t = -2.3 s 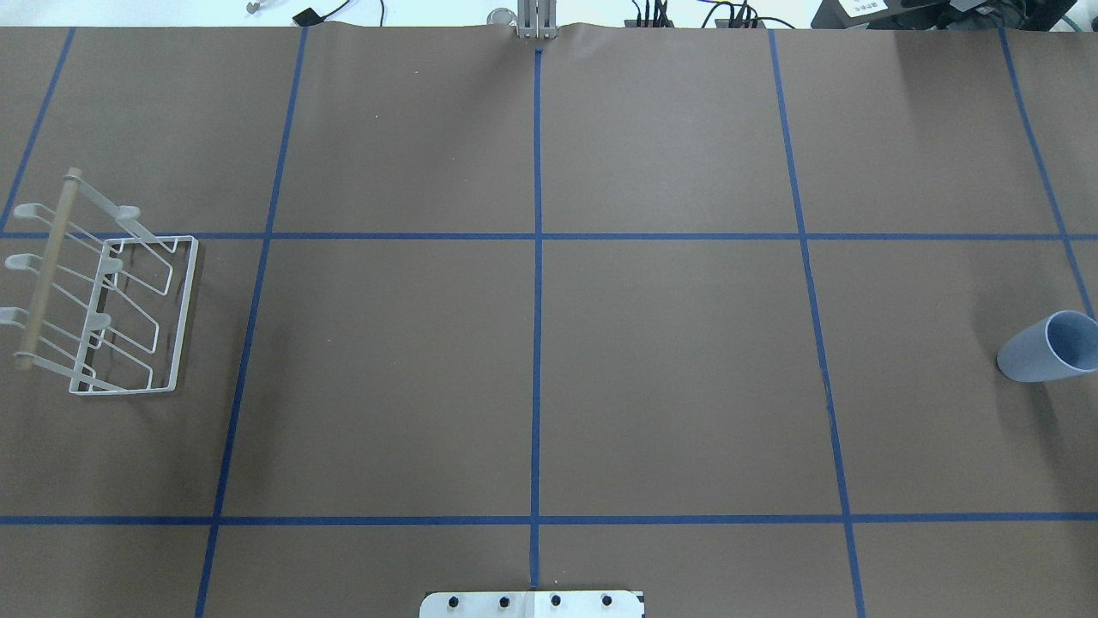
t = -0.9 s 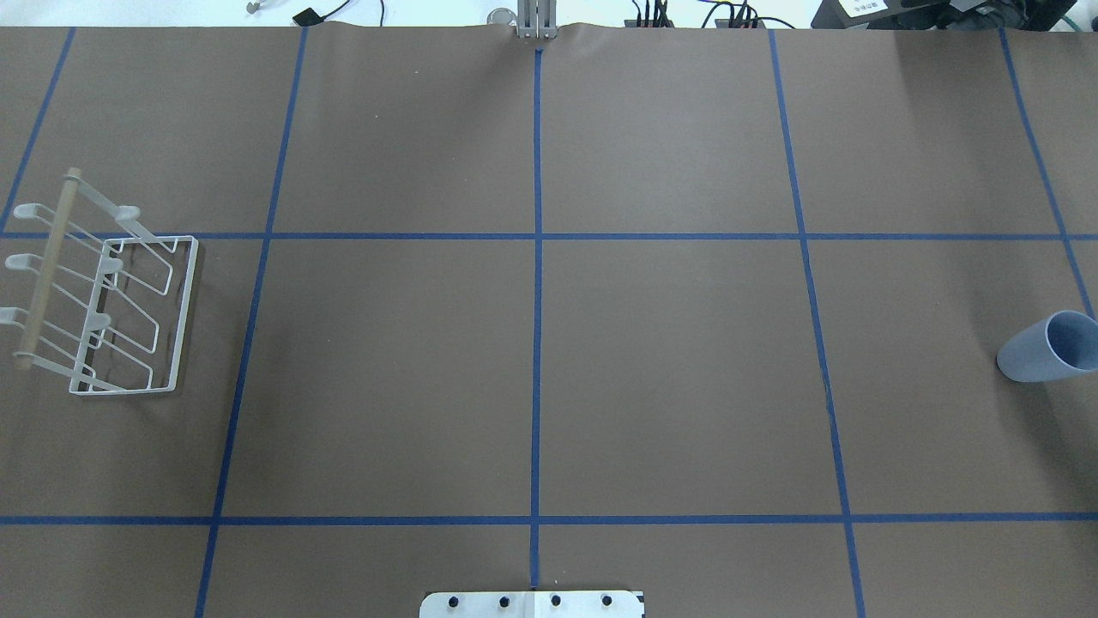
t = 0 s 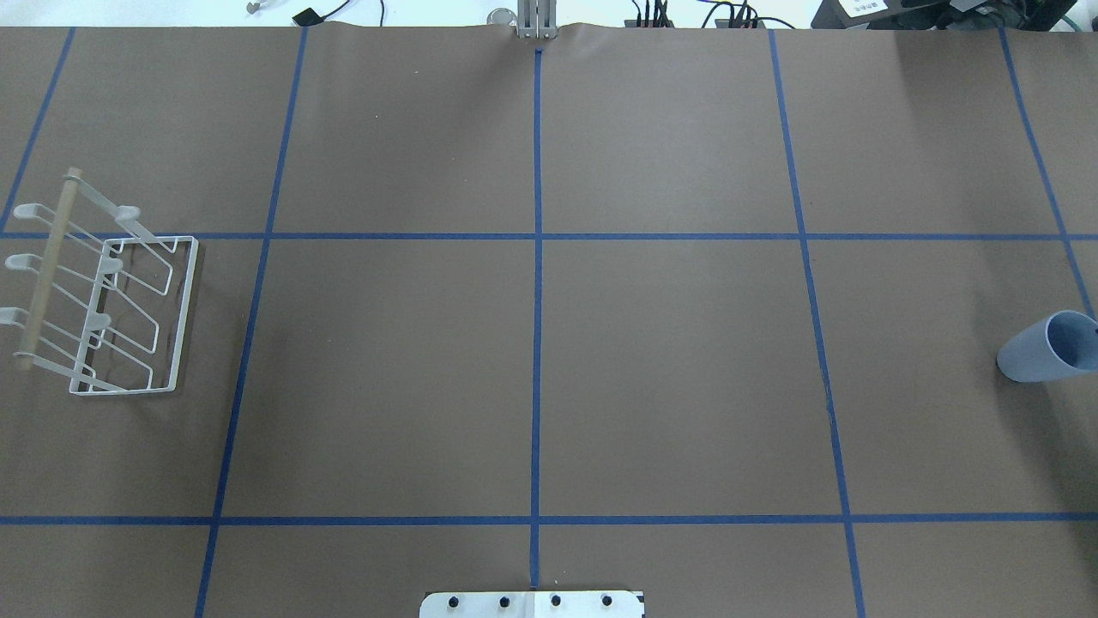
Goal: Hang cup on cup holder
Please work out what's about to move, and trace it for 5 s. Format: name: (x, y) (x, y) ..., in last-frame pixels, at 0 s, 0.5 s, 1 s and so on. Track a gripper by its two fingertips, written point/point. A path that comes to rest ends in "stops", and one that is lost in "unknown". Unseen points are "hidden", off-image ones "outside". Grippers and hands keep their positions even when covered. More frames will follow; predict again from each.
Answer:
light blue cup: (1050, 347) (1050, 347) (1049, 345) (1044, 332) (1026, 267) (1009, 221) (993, 199) (966, 178) (905, 191) (829, 224) (752, 274)
robot's left gripper: outside outside outside outside outside outside (73, 120)/(117, 113) (285, 193)/(319, 153) (424, 269)/(462, 212) (502, 380)/(540, 314) (540, 388)/(571, 311)
robot's right gripper: outside (1091, 342)/outside (1082, 345)/(1093, 338) (1079, 320)/(1081, 319) (1071, 257)/(1074, 257) (1041, 212)/(1044, 212) (1030, 202)/(1031, 203) (1009, 186)/(1009, 187) (938, 196)/(937, 197) (843, 239)/(841, 240) (773, 275)/(771, 275)

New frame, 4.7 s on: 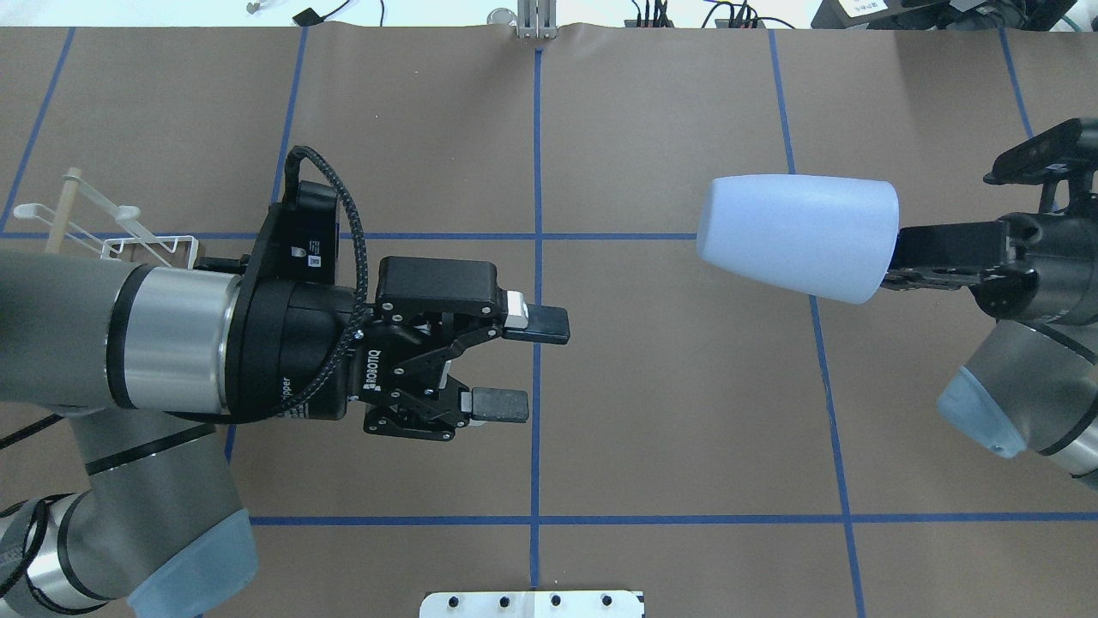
light blue cup: (799, 235) (717, 303) (672, 345) (654, 361) (645, 368) (638, 373) (635, 373) (621, 359) (592, 326) (526, 268) (460, 239)
robot's left gripper: (524, 398)/(560, 326) (543, 373)/(572, 292) (548, 356)/(574, 273) (555, 371)/(582, 290) (561, 380)/(587, 305) (568, 375)/(589, 316) (565, 374)/(585, 318) (560, 371)/(577, 314) (527, 331)/(539, 272) (465, 270)/(478, 219) (396, 233)/(430, 200)
robot's right gripper: (816, 249)/(813, 250) (738, 304)/(736, 305) (692, 352)/(690, 352) (675, 356)/(674, 356) (659, 373)/(657, 372) (648, 379)/(647, 379) (657, 376)/(649, 373) (730, 373)/(693, 364) (816, 332)/(785, 339) (876, 248)/(882, 272) (983, 197)/(1014, 223)

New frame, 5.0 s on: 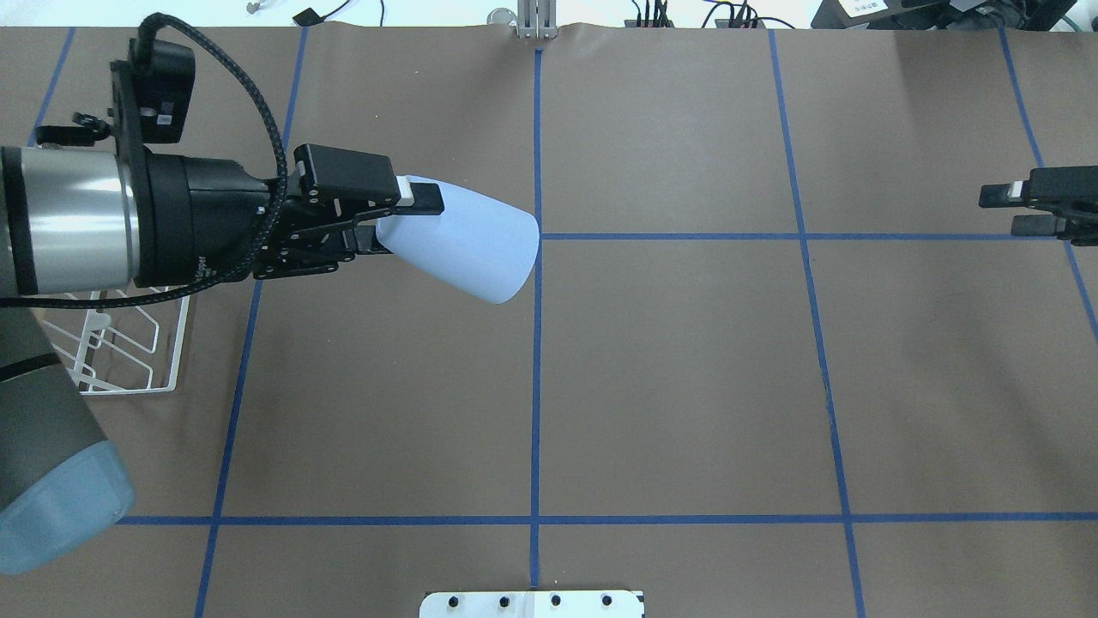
light blue cup: (460, 239) (341, 208) (230, 173) (180, 152) (127, 120) (94, 141) (103, 148) (110, 171) (101, 192) (109, 203) (118, 213)
robot's left gripper: (396, 233)/(430, 200) (280, 193)/(333, 179) (172, 149)/(234, 153) (92, 102)/(156, 115) (49, 88)/(109, 102) (36, 112)/(92, 128) (53, 117)/(104, 132) (65, 145)/(112, 157) (57, 166)/(103, 177) (63, 176)/(108, 186) (78, 187)/(122, 198)
robot's right gripper: (983, 197)/(1014, 223) (1054, 216)/outside outside outside outside outside stops

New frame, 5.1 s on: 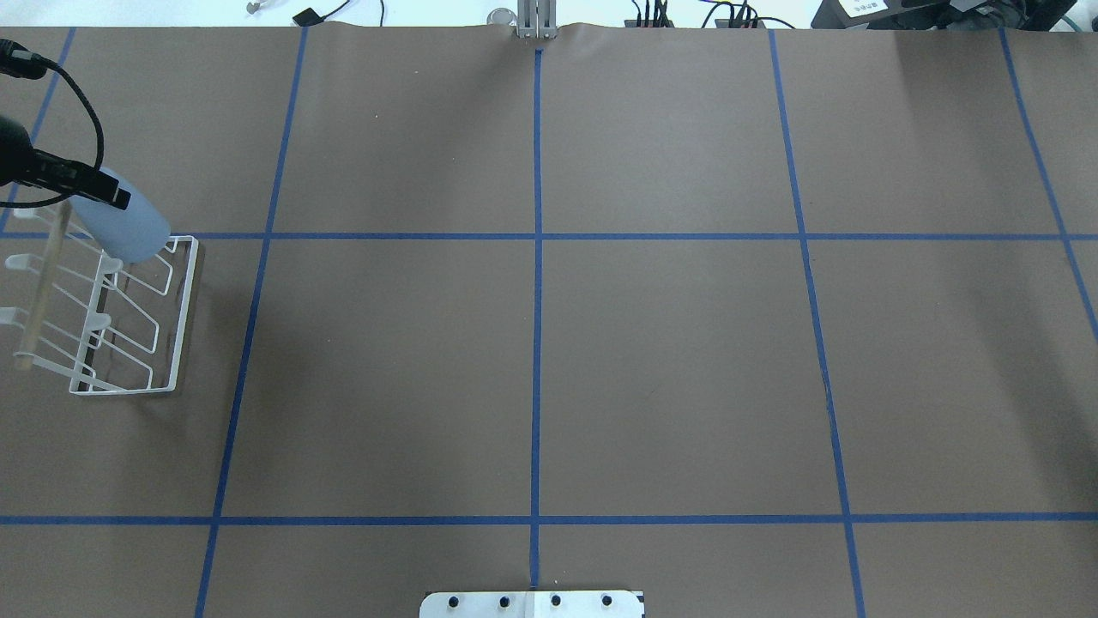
light blue cup: (120, 216) (138, 222) stops
robot's left gripper: (82, 190)/(126, 201) (102, 203)/(144, 213) (98, 201)/(147, 214) (62, 178)/(122, 194) outside outside outside outside outside stops

